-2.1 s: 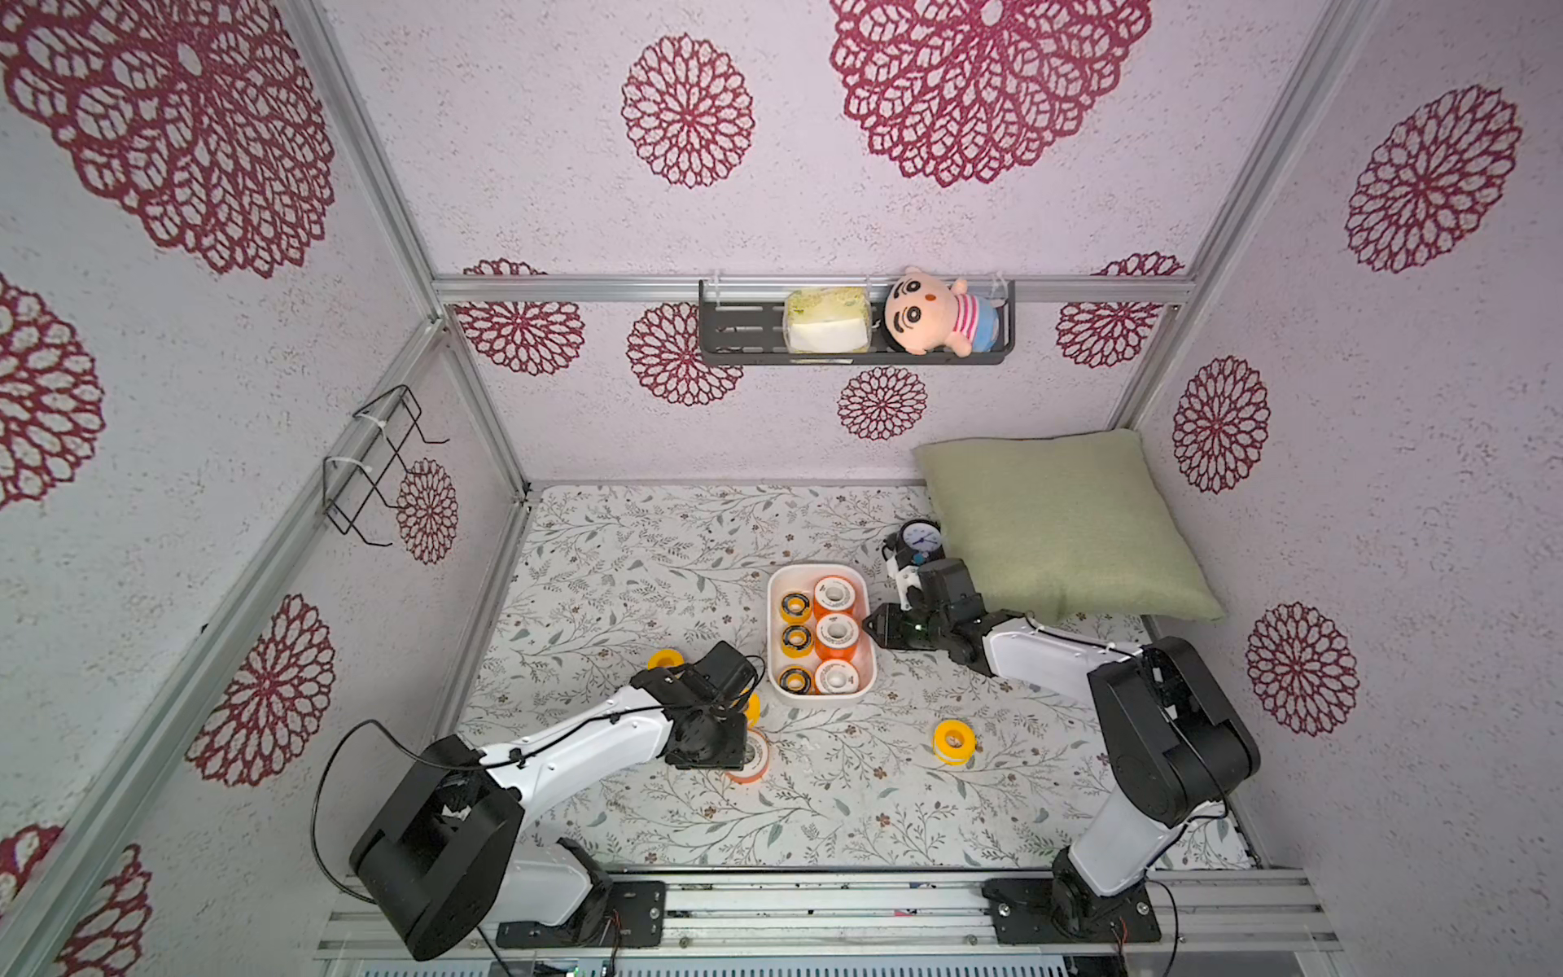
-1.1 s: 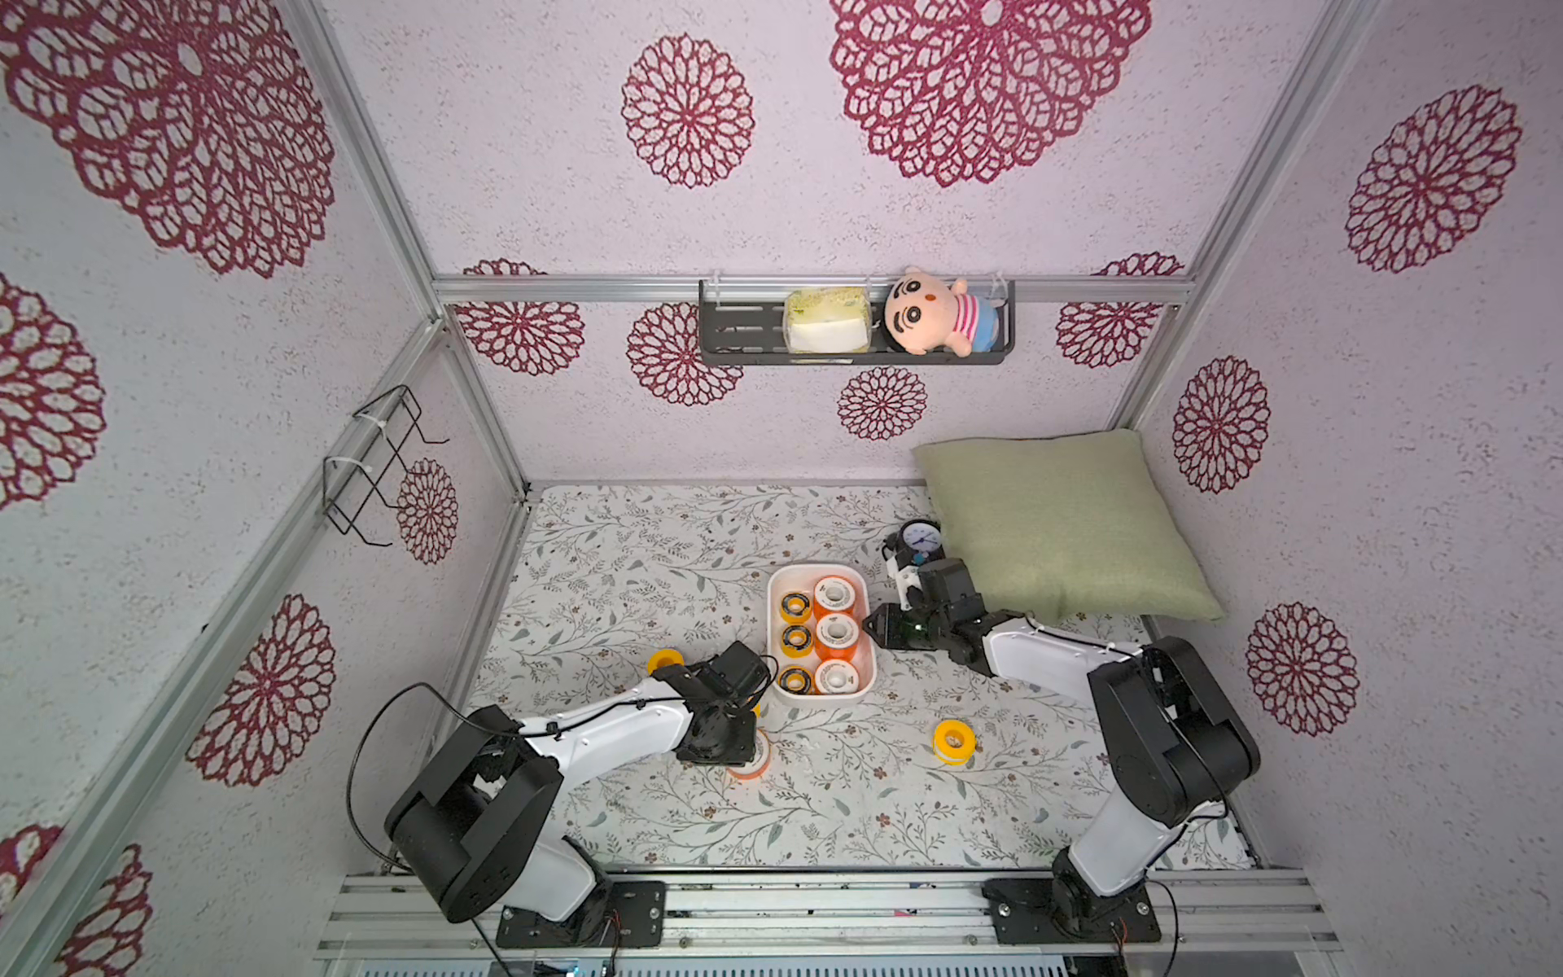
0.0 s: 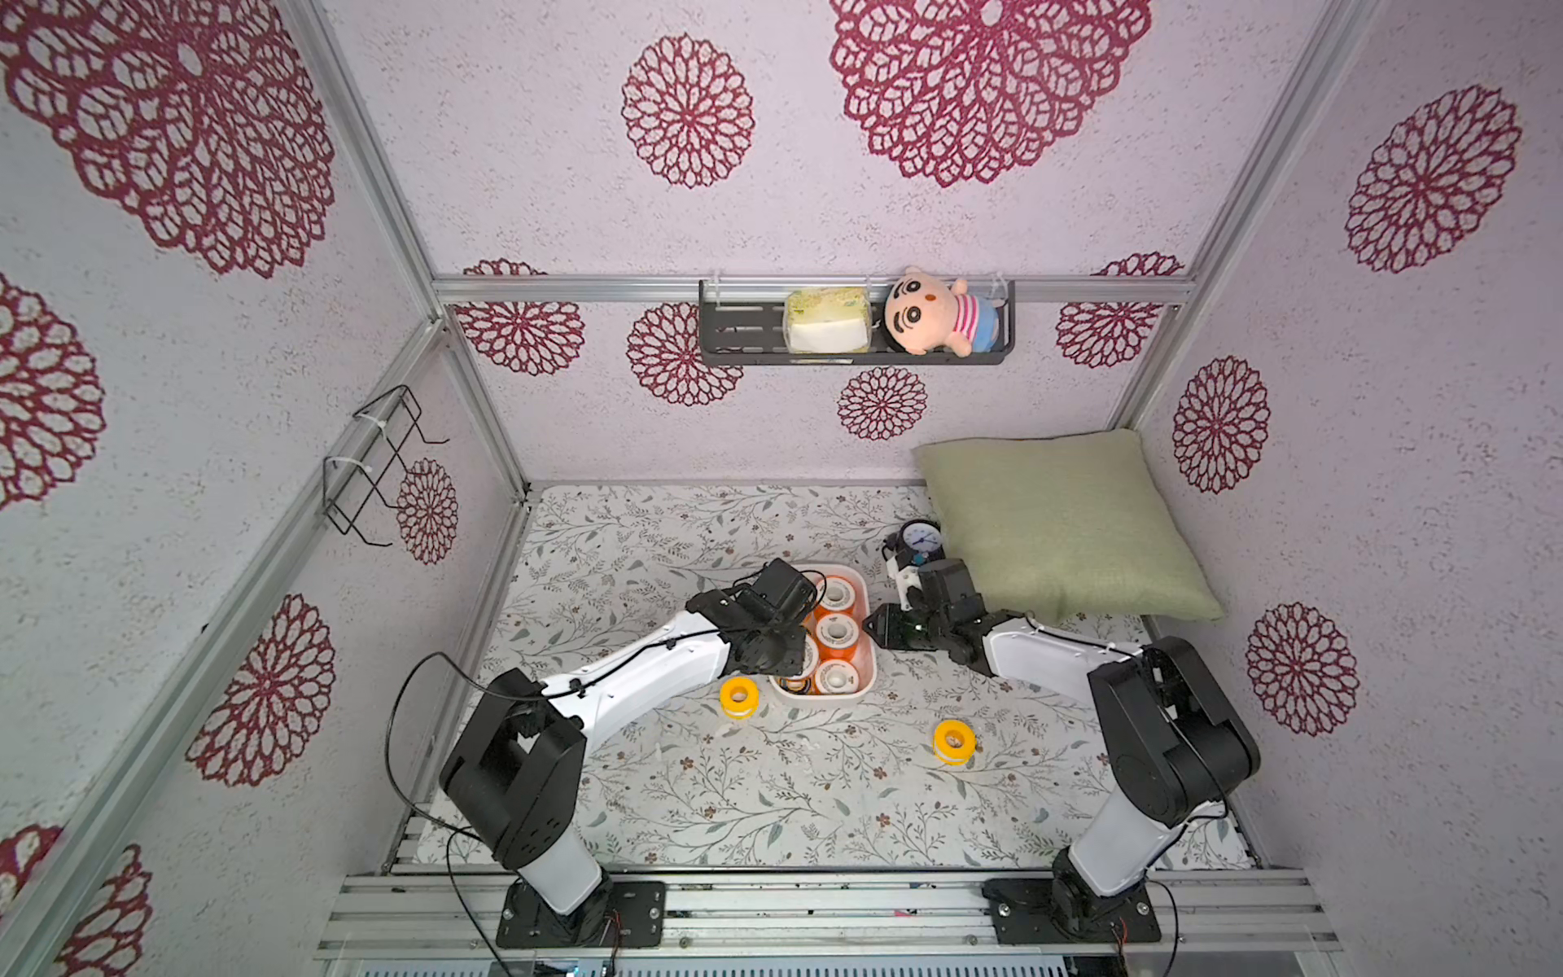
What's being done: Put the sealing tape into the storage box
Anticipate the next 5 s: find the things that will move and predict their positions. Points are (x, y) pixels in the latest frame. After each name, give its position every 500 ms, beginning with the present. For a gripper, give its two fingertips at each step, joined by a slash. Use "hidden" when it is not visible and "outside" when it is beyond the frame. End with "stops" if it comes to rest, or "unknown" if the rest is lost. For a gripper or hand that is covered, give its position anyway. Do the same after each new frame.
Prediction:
white and orange tape roll: (794, 659) (811, 655) (819, 666) (826, 668) (834, 668) stops
robot's left gripper: (773, 654)/(790, 656) (791, 655)/(808, 657) (795, 663)/(811, 665) (806, 670)/(823, 673) (814, 669)/(832, 671) (818, 669)/(839, 672) (819, 668)/(845, 672) (821, 666)/(849, 670) (802, 650)/(838, 657) (740, 625)/(780, 631) (664, 623)/(707, 620)
robot's right gripper: (864, 625)/(874, 626) (864, 626)/(874, 626) (864, 625)/(874, 626) (864, 625)/(874, 626) (864, 626)/(874, 627) (864, 626)/(874, 627) (864, 626)/(874, 627) (864, 626)/(874, 627) (863, 625)/(881, 626) (882, 613)/(909, 612) (911, 636)/(948, 636)

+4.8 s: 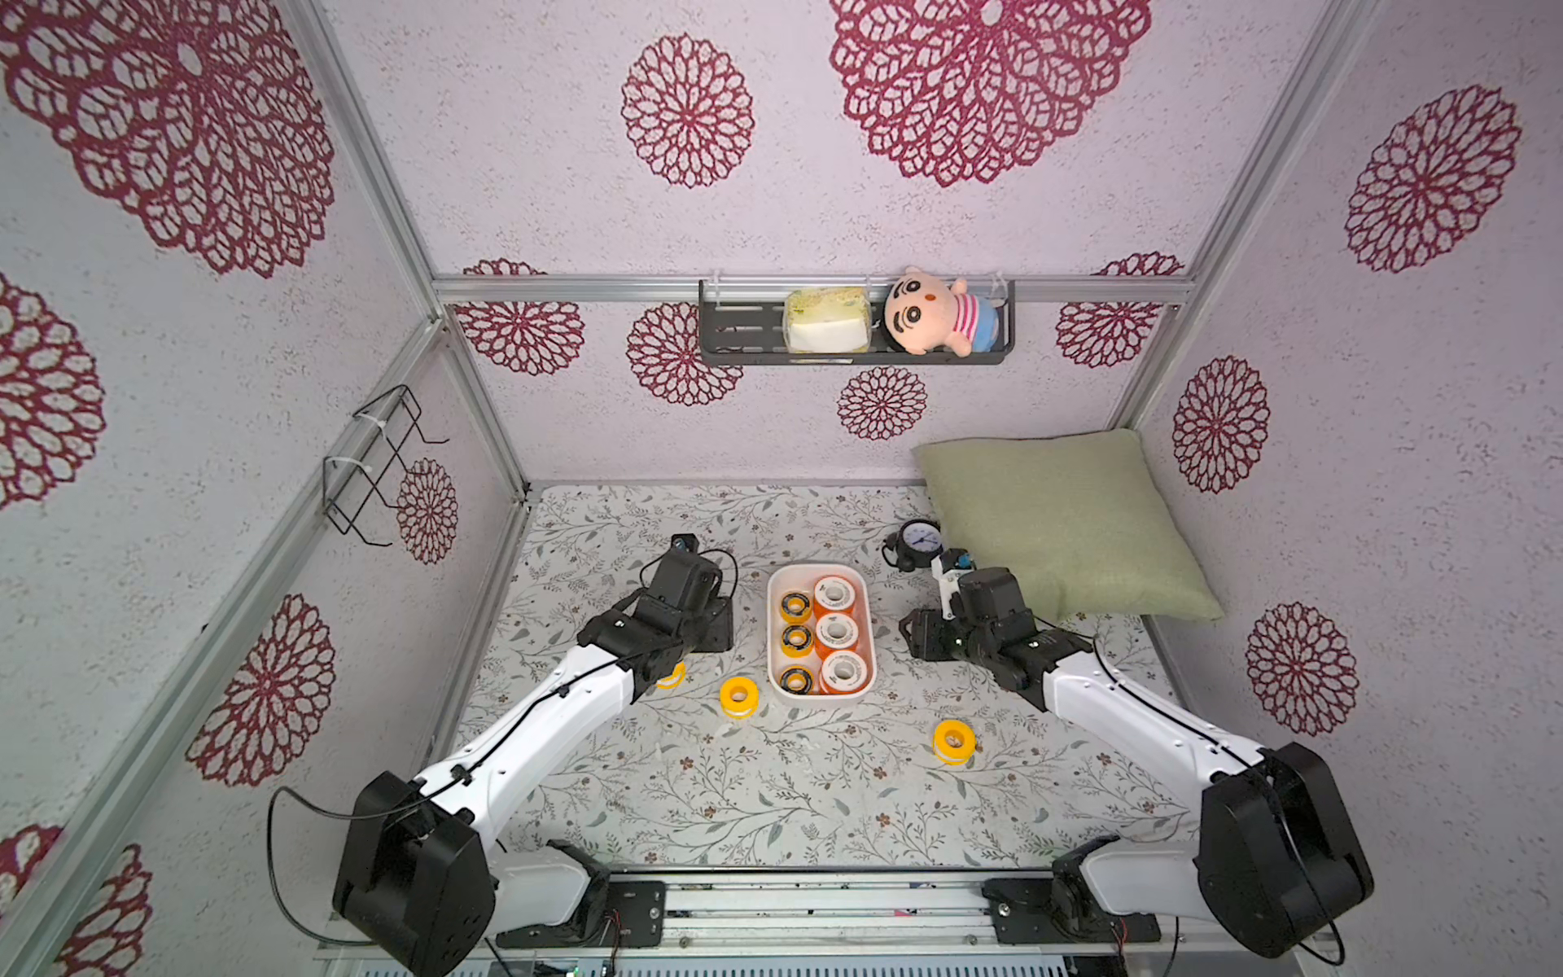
yellow tape roll: (952, 740) (952, 740) (952, 740) (952, 740) (952, 740) (950, 736) (947, 730) hidden hidden hidden (796, 596)
robot's left gripper: (685, 616)/(727, 616) (659, 627)/(701, 624) (663, 627)/(705, 624) (665, 628)/(706, 625) (665, 629)/(708, 626) (668, 628)/(710, 625) (717, 638)/(746, 632) (754, 649)/(769, 645) (769, 649)/(779, 646) stops
robot's right gripper: (901, 626)/(932, 626) (927, 672)/(975, 675) (929, 719)/(983, 722) (929, 733)/(981, 737) (927, 734)/(972, 736) (930, 735)/(967, 737) (917, 698)/(953, 700) (882, 637)/(917, 637) (830, 593)/(861, 591) (793, 579)/(823, 575) (777, 585)/(808, 579)

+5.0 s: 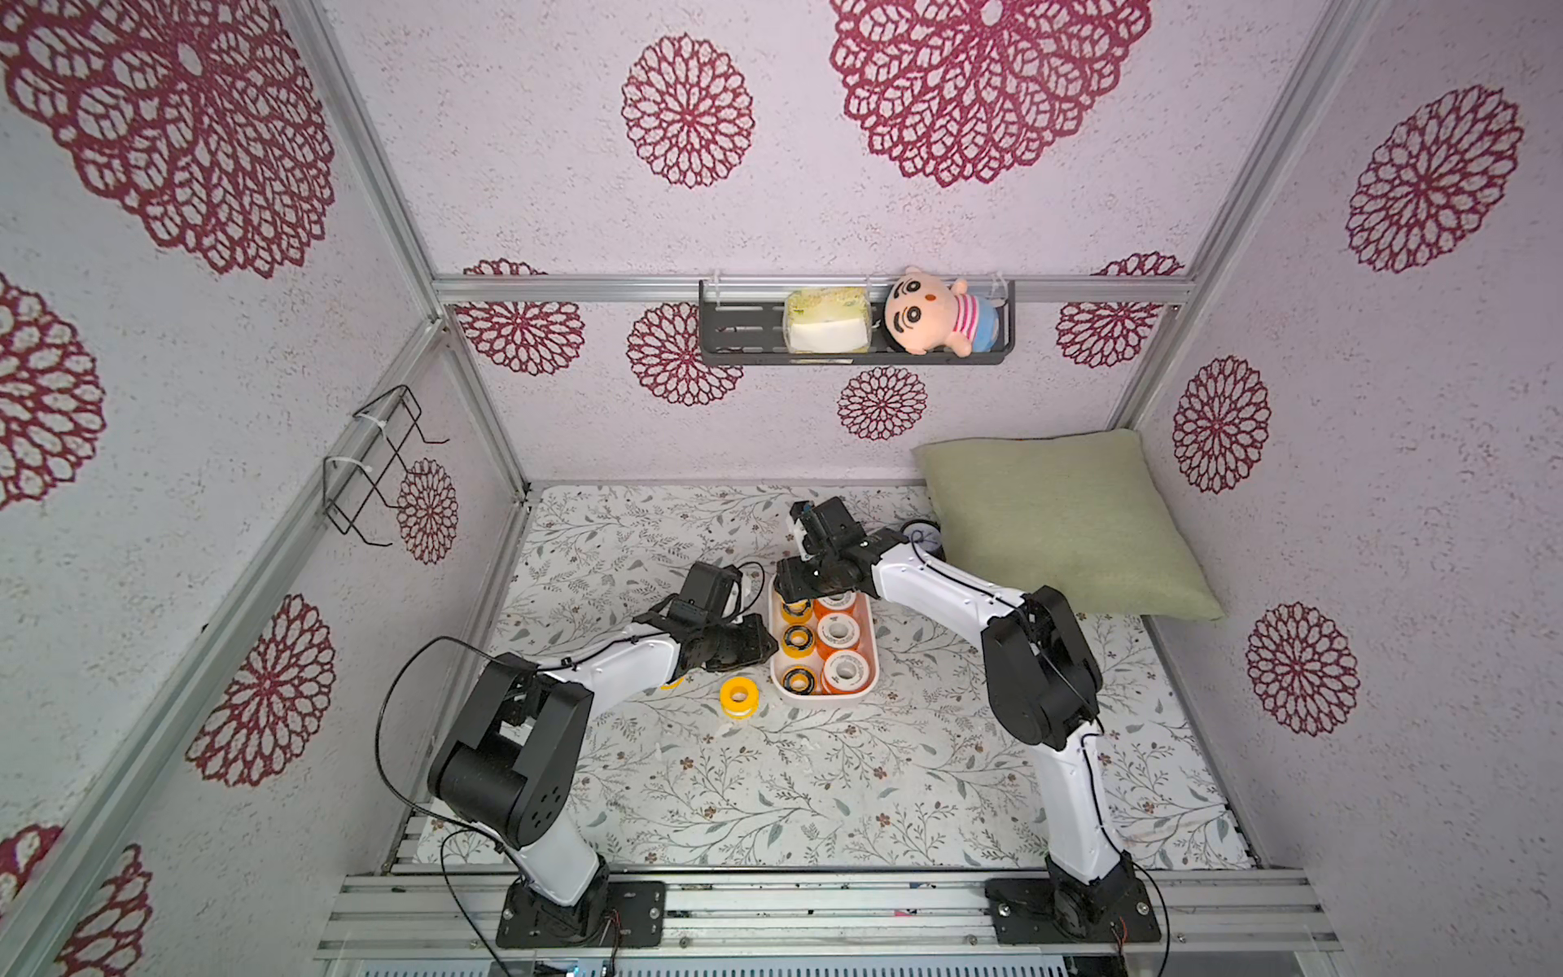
robot's left gripper: (770, 650)/(778, 648) (770, 650)/(778, 647) (770, 649)/(778, 647) (770, 649)/(779, 647) (753, 634)/(780, 628) (682, 628)/(718, 621) (626, 650)/(673, 636) (621, 680)/(678, 666) (632, 675)/(689, 664) (643, 672)/(688, 664) (647, 673)/(683, 667)
robot's right gripper: (777, 585)/(808, 579) (778, 583)/(809, 577) (778, 587)/(810, 580) (776, 588)/(812, 580) (796, 572)/(832, 567) (868, 582)/(906, 582) (906, 605)/(947, 603) (917, 618)/(960, 616) stops

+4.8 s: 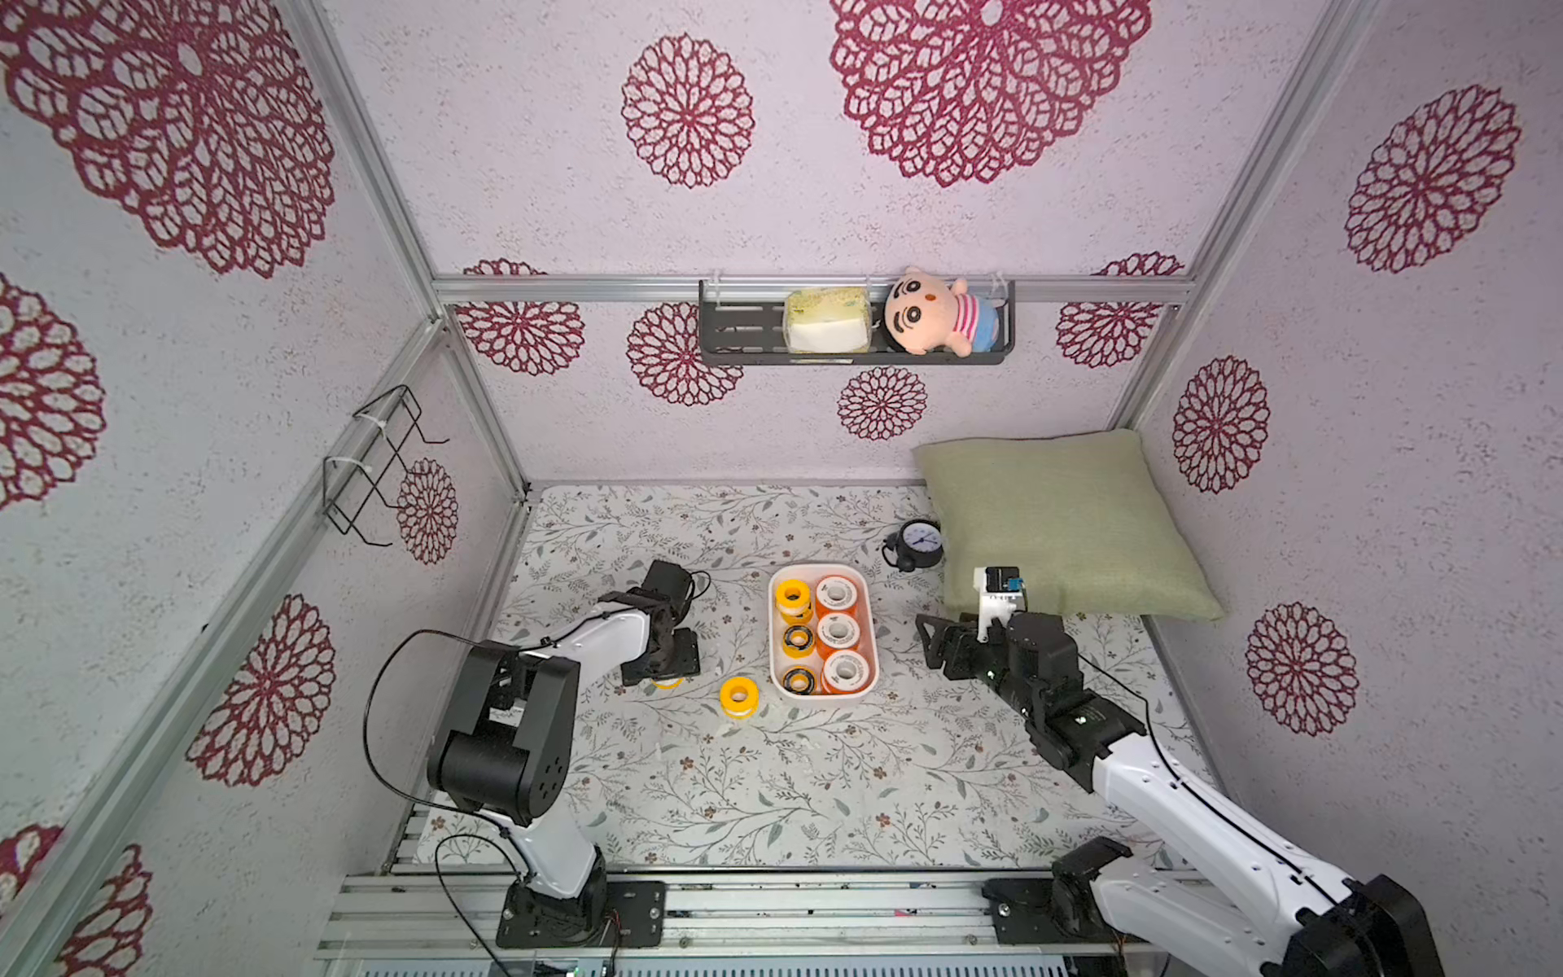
yellow tape roll: (664, 667) (668, 662) (701, 623) (741, 625) (780, 627) (796, 629) stops
robot's left gripper: (644, 674)/(685, 667) (648, 667)/(683, 661) (686, 622)/(722, 617) (763, 607)/(799, 610) (781, 612)/(815, 617) (779, 622)/(814, 629) (780, 620)/(815, 627) (778, 619)/(815, 627) (778, 619)/(817, 627) (755, 596)/(799, 603) (624, 605)/(679, 592)
robot's right gripper: (917, 620)/(960, 618) (917, 620)/(960, 618) (916, 620)/(960, 618) (915, 625)/(959, 623) (915, 625)/(959, 623) (915, 624)/(959, 623) (915, 625)/(960, 623) (916, 626)/(961, 624) (916, 626)/(961, 624) (908, 632)/(953, 628) (867, 630)/(910, 619)

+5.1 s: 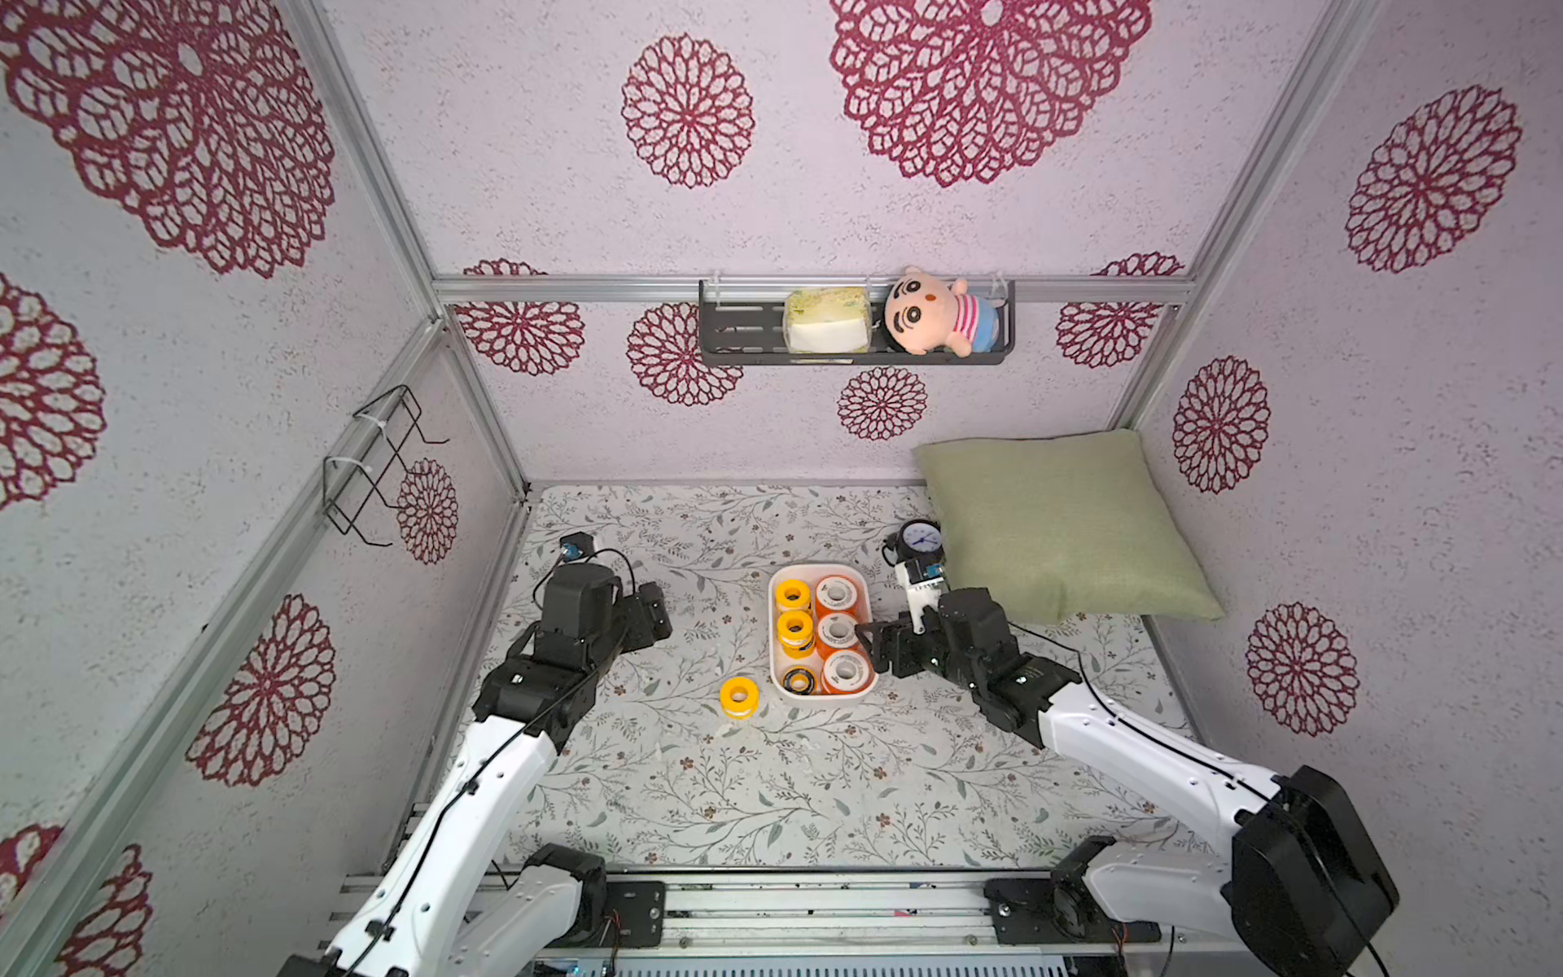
robot's right gripper: (856, 631)/(899, 618) (775, 637)/(815, 613) (716, 678)/(749, 647) (710, 695)/(744, 663) (712, 701)/(747, 668) (713, 709)/(746, 675) (709, 720)/(740, 686) (711, 724)/(743, 689) (719, 730)/(746, 700) (714, 724)/(741, 697) (739, 660)/(768, 642)

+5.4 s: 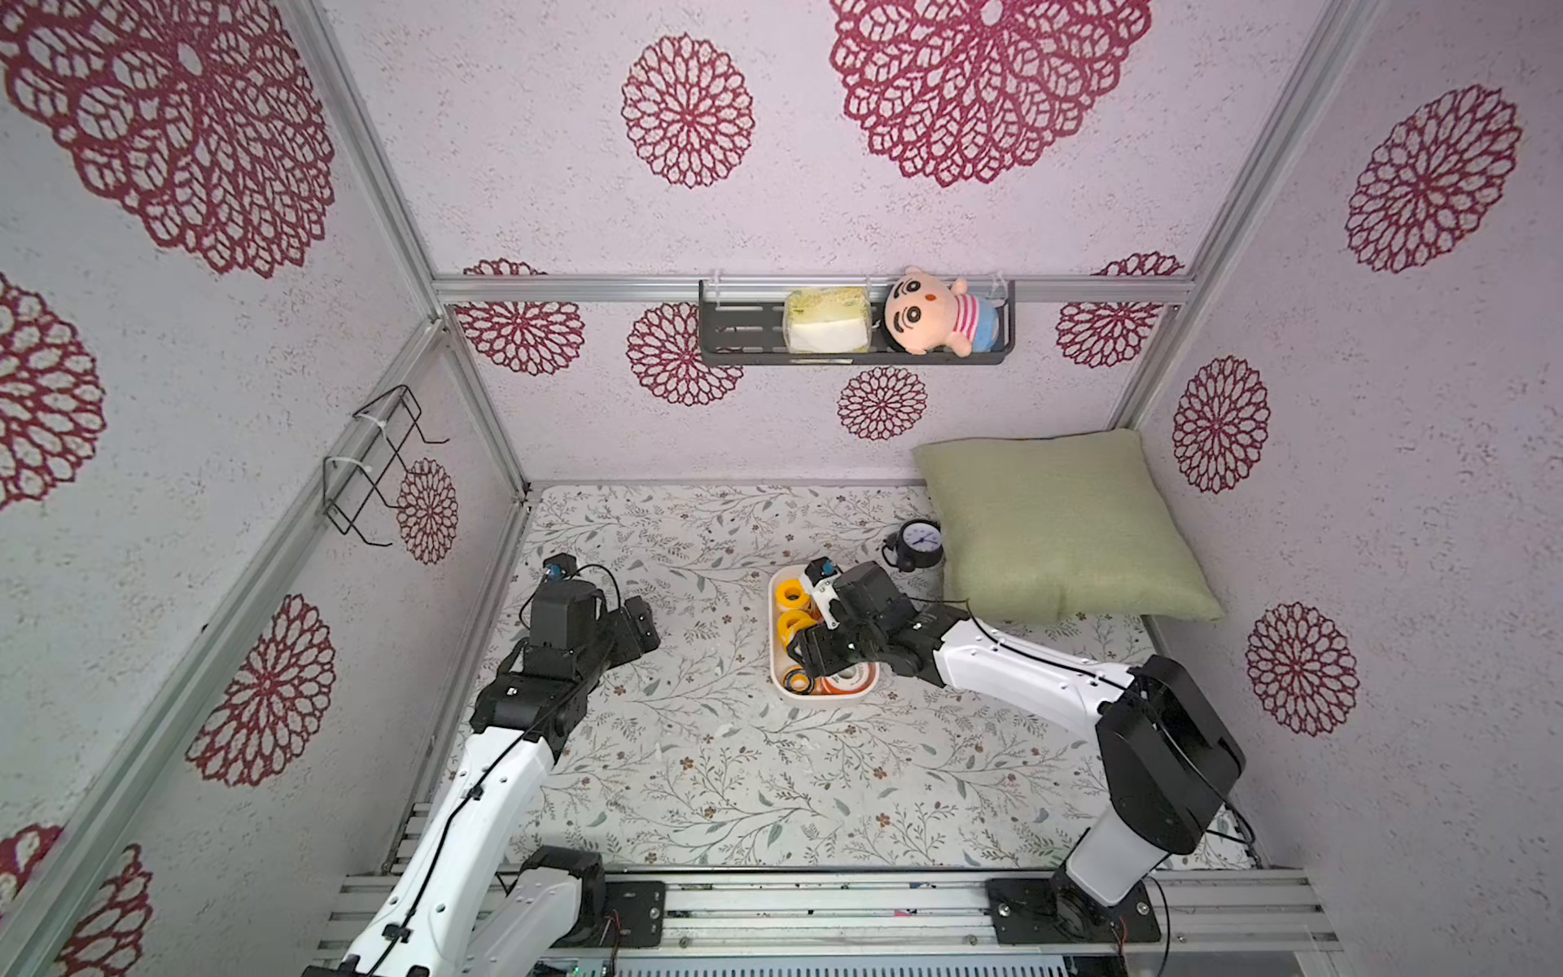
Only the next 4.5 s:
robot's right gripper: (788, 652)/(820, 639) (790, 655)/(824, 641) (782, 666)/(816, 649) (784, 672)/(819, 653) (782, 669)/(815, 651) (782, 675)/(800, 664) (779, 676)/(795, 667) (796, 645)/(807, 641) (796, 646)/(798, 645) (802, 654)/(803, 653)

